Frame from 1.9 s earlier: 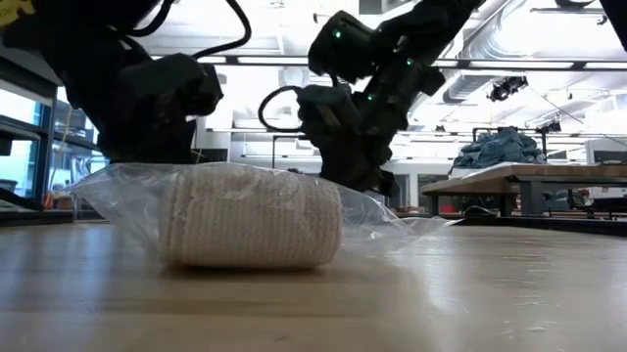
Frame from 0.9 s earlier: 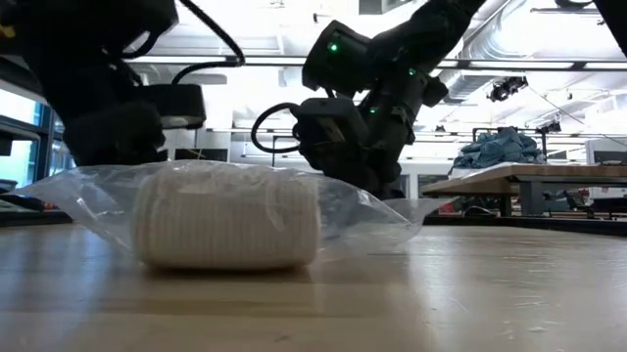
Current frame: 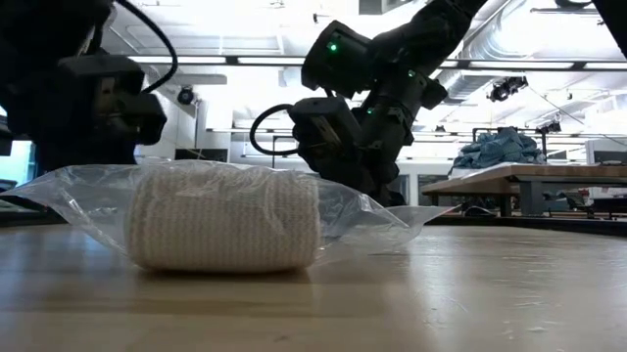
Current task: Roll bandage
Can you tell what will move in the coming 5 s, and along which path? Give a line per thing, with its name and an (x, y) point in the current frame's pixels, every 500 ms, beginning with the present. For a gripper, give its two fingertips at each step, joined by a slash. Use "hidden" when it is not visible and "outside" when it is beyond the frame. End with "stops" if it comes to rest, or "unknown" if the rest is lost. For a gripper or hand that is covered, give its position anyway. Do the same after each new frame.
beige bandage roll: (223, 219) (228, 219) (245, 219) (254, 220) (264, 221) (266, 221) (267, 221) (268, 221) (279, 220) (330, 217) (333, 175)
clear plastic zip bag: (225, 211) (230, 211) (242, 212) (251, 213) (261, 215) (263, 215) (264, 215) (264, 215) (274, 212) (318, 198) (313, 145)
robot's left gripper: (155, 220)/(155, 220) (128, 266)/(128, 266) (122, 269)/(122, 269) (125, 267)/(125, 267) (124, 267)/(124, 267) (125, 267)/(125, 267) (126, 266)/(126, 266) (136, 262)/(136, 262) (140, 260)/(140, 260) (167, 177)/(168, 174) (241, 23)/outside
robot's right gripper: (327, 257)/(327, 257) (344, 266)/(344, 266) (350, 253)/(350, 253) (304, 208)/(304, 208) (358, 194)/(359, 194) (345, 204)/(346, 206) (327, 208)/(349, 237) (312, 223)/(340, 247) (305, 226)/(309, 229) (325, 146)/(325, 146) (318, 63)/(318, 63)

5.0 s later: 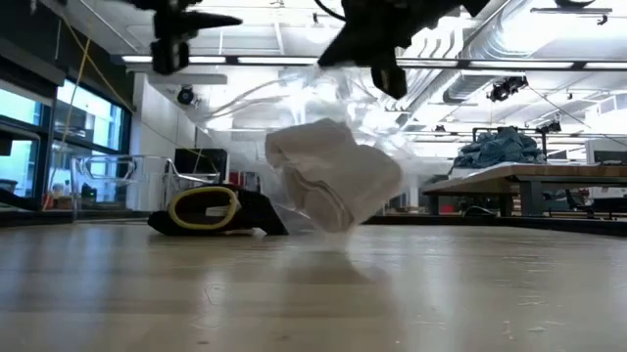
beige bandage roll: (333, 175) (306, 146) (309, 137) (313, 136) (320, 118) (293, 112) (266, 106) (250, 96) (278, 74) (290, 79) (292, 85)
clear plastic zip bag: (313, 145) (290, 111) (293, 107) (298, 104) (308, 91) (284, 82) (259, 74) (247, 63) (279, 48) (299, 54) (300, 59)
robot's left gripper: (241, 23)/outside (277, 17)/outside (286, 48)/(291, 16) (293, 54)/(298, 27) (287, 41)/(287, 41) (281, 28)/(281, 28) outside outside outside outside outside
robot's right gripper: (318, 63)/(318, 63) (303, 14)/(303, 14) (305, 9)/(305, 9) (305, 9)/(305, 9) outside outside outside outside outside outside outside

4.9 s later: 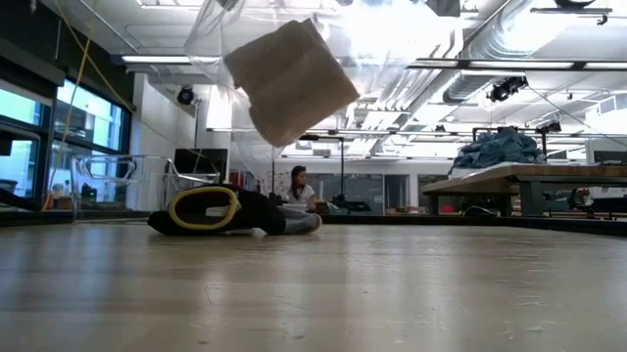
beige bandage roll: (291, 81) (295, 102) (300, 123) (302, 134) (300, 134) (296, 137) (273, 149) (304, 123) (316, 100) (323, 102) (316, 97)
clear plastic zip bag: (299, 56) (302, 73) (306, 90) (305, 100) (298, 100) (295, 103) (276, 111) (306, 84) (320, 64) (328, 64) (321, 62)
robot's left gripper: outside outside outside (292, 9)/outside (314, 15)/outside (307, 12)/(307, 11) (287, 33)/(287, 33) (305, 12)/(305, 12) outside stops

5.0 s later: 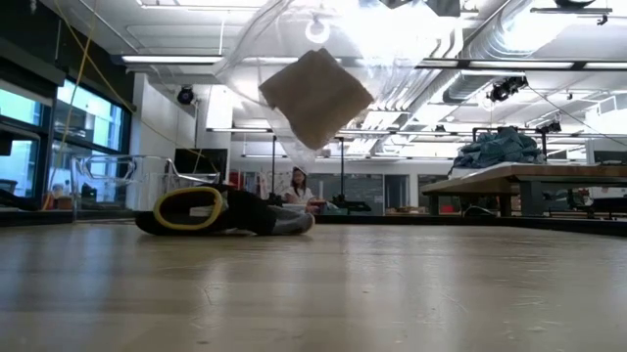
beige bandage roll: (316, 97) (307, 105) (319, 107) (316, 105) (313, 105) (315, 107) (313, 108) (311, 108) (308, 108) (308, 108) (313, 111)
clear plastic zip bag: (321, 62) (317, 66) (322, 68) (319, 68) (317, 69) (321, 70) (320, 71) (317, 71) stops
robot's left gripper: outside outside outside (298, 8)/(298, 3) outside (276, 14)/(274, 4) (279, 29)/(276, 17) (283, 30)/(276, 15) (279, 28)/(279, 27) (279, 26)/(279, 26) (283, 25)/(280, 14)

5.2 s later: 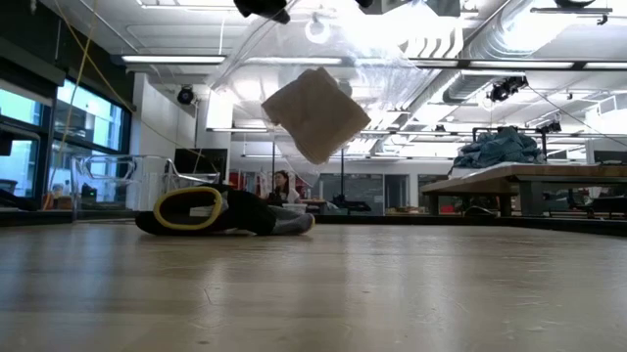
beige bandage roll: (315, 113) (313, 113) (311, 112) (311, 114) (310, 112) (333, 85) (340, 79) (345, 74) (339, 79) (306, 86) (262, 106)
clear plastic zip bag: (316, 75) (317, 75) (317, 74) (317, 77) (313, 80) (328, 55) (332, 50) (336, 46) (332, 49) (308, 55) (270, 71)
robot's left gripper: (288, 21)/(285, 9) (288, 26)/(286, 18) (288, 25)/(287, 22) (287, 23)/(287, 22) (286, 30)/(286, 30) (306, 2)/(306, 2) outside outside outside outside (277, 9)/(277, 9)

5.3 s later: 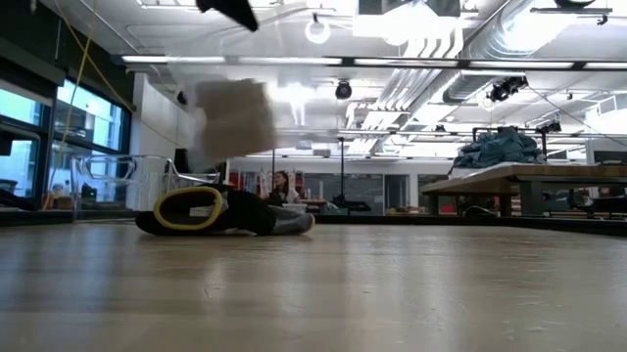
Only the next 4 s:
beige bandage roll: (235, 119) (259, 97) (283, 76) (307, 60) (328, 53) (334, 52) (326, 55) (321, 49) (312, 2)
clear plastic zip bag: (247, 83) (265, 63) (283, 43) (299, 31) (312, 29) (315, 30) (309, 32) (305, 26) (306, 0)
robot's left gripper: (259, 27)/(259, 27) (273, 5)/(273, 5) outside outside outside outside outside outside outside

